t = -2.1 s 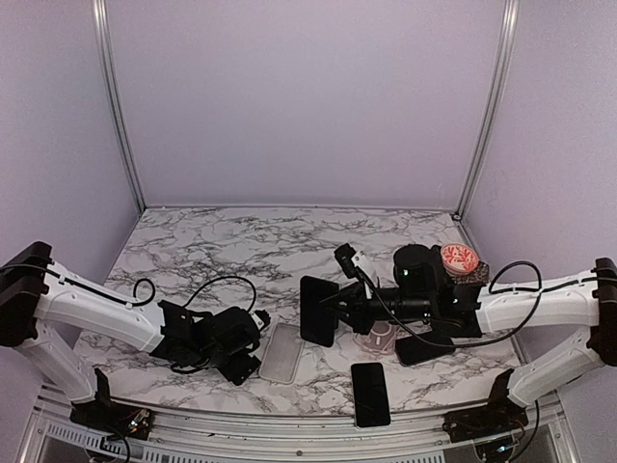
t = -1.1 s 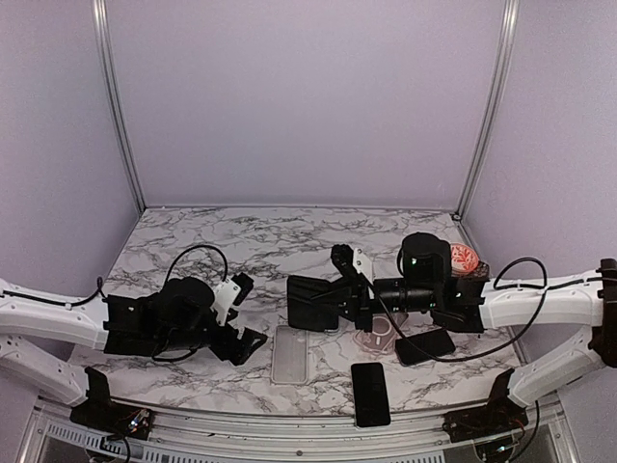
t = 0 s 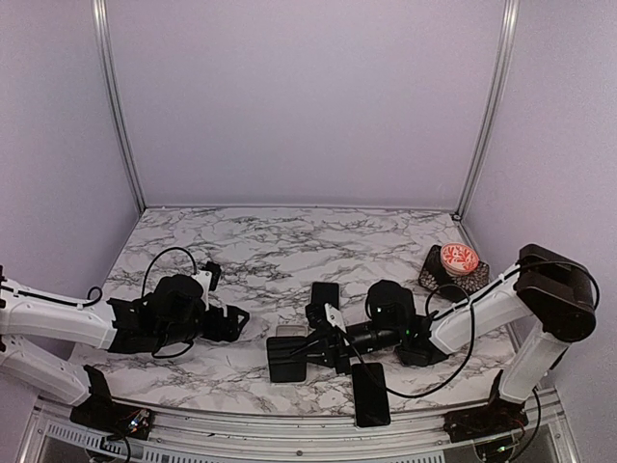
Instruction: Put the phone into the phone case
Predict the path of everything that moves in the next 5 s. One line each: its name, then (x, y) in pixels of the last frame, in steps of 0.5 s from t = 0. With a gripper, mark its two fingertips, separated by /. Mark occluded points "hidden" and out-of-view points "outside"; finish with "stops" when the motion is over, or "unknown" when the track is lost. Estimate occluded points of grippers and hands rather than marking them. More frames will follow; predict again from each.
black smartphone: (287, 359) (287, 352) (287, 359) (289, 355) (288, 350) (290, 348) stops
robot's left gripper: (216, 310)/(248, 316) (217, 316)/(249, 322) (217, 317)/(249, 324) (218, 316)/(249, 323) (224, 326)/(255, 334) (223, 329)/(255, 337) (226, 333)/(258, 341) (234, 329)/(268, 338) (241, 331)/(275, 342) stops
robot's right gripper: (292, 355)/(291, 352) (292, 346)/(292, 343) (292, 354)/(292, 351) (294, 347)/(294, 344) (294, 342)/(293, 337) (295, 339)/(295, 333) (295, 338)/(295, 332) (299, 338)/(299, 330) (300, 339)/(300, 329) (302, 340)/(304, 329) (303, 340)/(305, 326)

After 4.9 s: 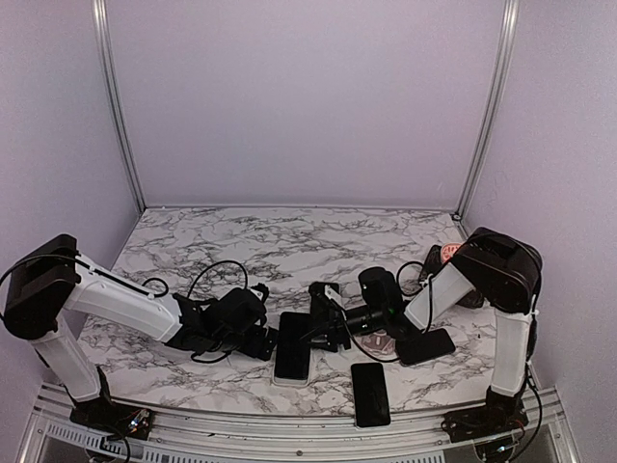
translucent white phone case: (292, 356) (293, 355) (293, 354) (293, 354) (293, 354) (293, 354) (293, 354) (291, 352) (290, 351) (297, 344) (297, 343)
dark phone with pale rim: (325, 306) (325, 306) (325, 306) (325, 306) (327, 296) (328, 288) stops
robot's left gripper: (243, 328)/(277, 341) (242, 327)/(276, 341) (233, 318)/(268, 333) (223, 326)/(258, 340) (222, 328)/(257, 343) (227, 339)/(254, 355) (246, 355)/(265, 368) (252, 350)/(272, 364) (243, 334)/(263, 348) (255, 329)/(274, 341) (248, 321)/(270, 335)
robot's right gripper: (303, 340)/(304, 327) (305, 335)/(311, 316) (321, 278)/(330, 270) (325, 335)/(330, 333) (323, 326)/(327, 325) (325, 325)/(330, 324) (313, 347)/(318, 345) (311, 347)/(315, 345) (323, 326)/(327, 324) (308, 327)/(313, 325) (317, 329)/(328, 322)

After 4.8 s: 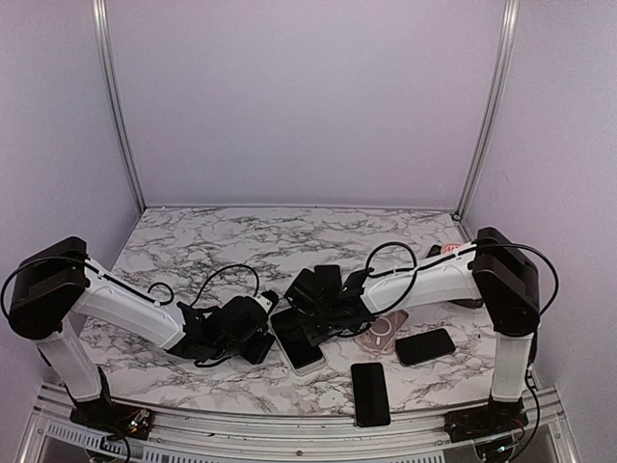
robot's left gripper: (252, 328)/(272, 341) (254, 290)/(276, 302) (262, 295)/(281, 308) (263, 298)/(281, 311) (272, 316)/(287, 331) (257, 288)/(286, 306) (218, 271)/(256, 282) (216, 279)/(255, 290) (217, 282)/(255, 293) (220, 287)/(257, 296) (235, 310)/(267, 306)
robot's right gripper: (313, 329)/(319, 326) (318, 341)/(324, 337) (317, 380)/(319, 379) (314, 372)/(315, 371) (311, 369)/(313, 368) (298, 330)/(333, 304) (276, 305)/(314, 289) (283, 357)/(317, 336) (288, 359)/(316, 342) (289, 356)/(316, 340) (293, 354)/(319, 340)

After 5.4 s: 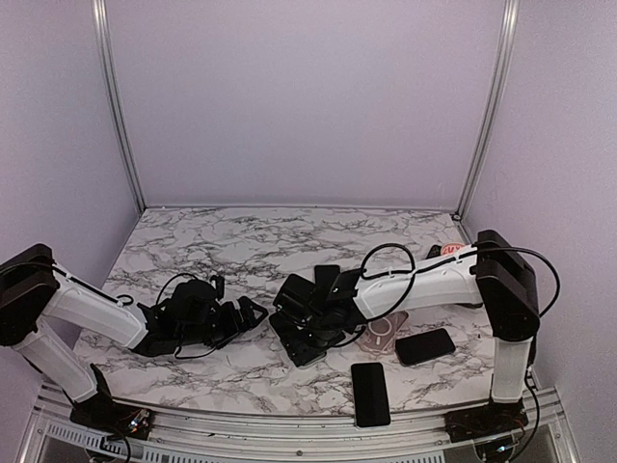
black smartphone: (298, 336) (298, 336) (298, 335) (298, 335) (301, 330) (292, 313) (285, 305) (287, 302) (292, 298) (289, 299) (284, 302)
translucent white phone case: (298, 338) (298, 338) (298, 337) (298, 337) (301, 332) (292, 315) (285, 306) (287, 303) (292, 298) (289, 299) (284, 302)
robot's left gripper: (241, 329)/(266, 312) (235, 322)/(260, 305) (231, 318)/(256, 302) (231, 316)/(256, 300) (238, 312)/(262, 296) (256, 312)/(271, 294) (269, 295)/(277, 285) (278, 289)/(280, 287) (288, 281)/(290, 281) (282, 278)/(282, 282) (284, 294)/(283, 298)
robot's right gripper: (292, 355)/(319, 341) (285, 359)/(318, 339) (289, 359)/(318, 340) (291, 356)/(316, 340) (295, 349)/(321, 333) (283, 329)/(310, 316) (270, 323)/(297, 308) (272, 319)/(300, 302) (277, 311)/(311, 286) (314, 330)/(324, 284) (310, 344)/(312, 313)

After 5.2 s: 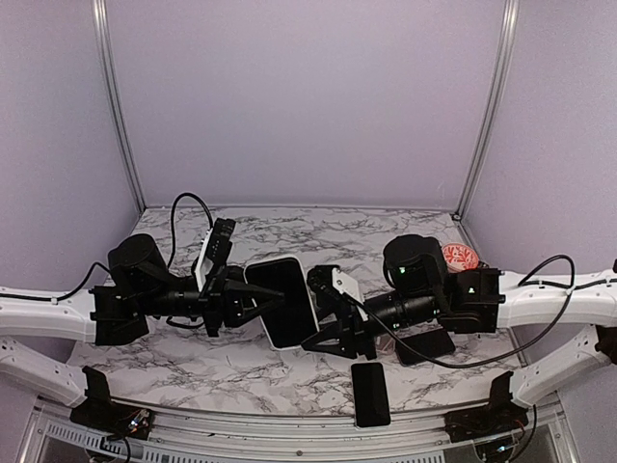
black smartphone: (281, 303) (283, 309) (284, 316) (287, 315) (292, 308) (301, 296) (300, 309) (297, 322) (296, 328) (295, 333) (295, 333)
translucent white phone case: (281, 303) (283, 309) (284, 315) (287, 314) (292, 307) (301, 295) (300, 308) (297, 321) (296, 327) (295, 332) (295, 332)
robot's left gripper: (285, 293)/(284, 298) (286, 299)/(286, 304) (288, 310)/(288, 315) (289, 314)/(289, 319) (292, 302)/(292, 326) (302, 302)/(302, 306) (303, 306)/(303, 311) (292, 331)/(293, 335) stops
robot's right gripper: (303, 344)/(304, 329) (308, 349)/(311, 311) (296, 302)/(299, 271) (290, 303)/(290, 295) (300, 287)/(300, 279) (310, 279)/(311, 270) (314, 298)/(315, 255) (299, 297)/(296, 247) (294, 321)/(290, 290) (293, 315)/(293, 311) (315, 326)/(311, 287)

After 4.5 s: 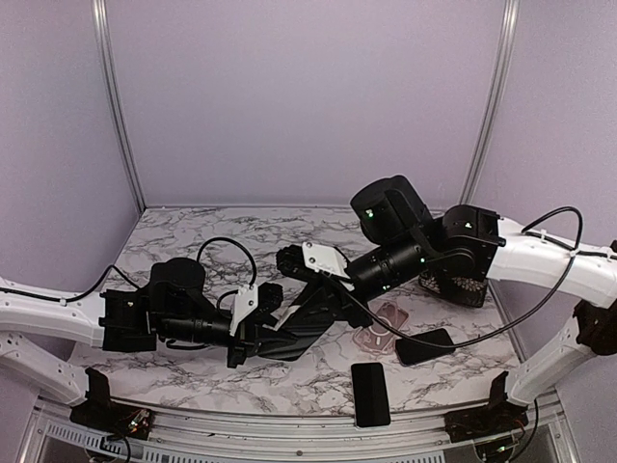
black smartphone: (295, 333) (295, 333) (296, 331) (296, 326) (296, 320) (296, 317) (297, 316) (293, 304) (296, 271) (283, 270) (275, 280)
translucent white phone case: (295, 332) (295, 332) (296, 330) (296, 325) (296, 319) (296, 316) (297, 315) (293, 303) (296, 271) (283, 271) (275, 281)
robot's left gripper: (295, 336)/(296, 340) (296, 334)/(296, 338) (296, 333)/(296, 338) (296, 334)/(296, 338) (295, 322)/(295, 326) (295, 320)/(295, 324) (295, 320)/(295, 325) (295, 305)/(295, 309) (268, 262)/(285, 285) (187, 262)/(224, 259) (182, 269)/(221, 266)
robot's right gripper: (293, 315)/(293, 311) (313, 327)/(309, 286) (318, 315)/(316, 302) (318, 319)/(316, 297) (318, 315)/(317, 295) (317, 309)/(317, 303) (315, 306)/(314, 293) (308, 311)/(307, 294) (305, 278)/(306, 276) (286, 260)/(287, 260) (282, 282)/(283, 283)

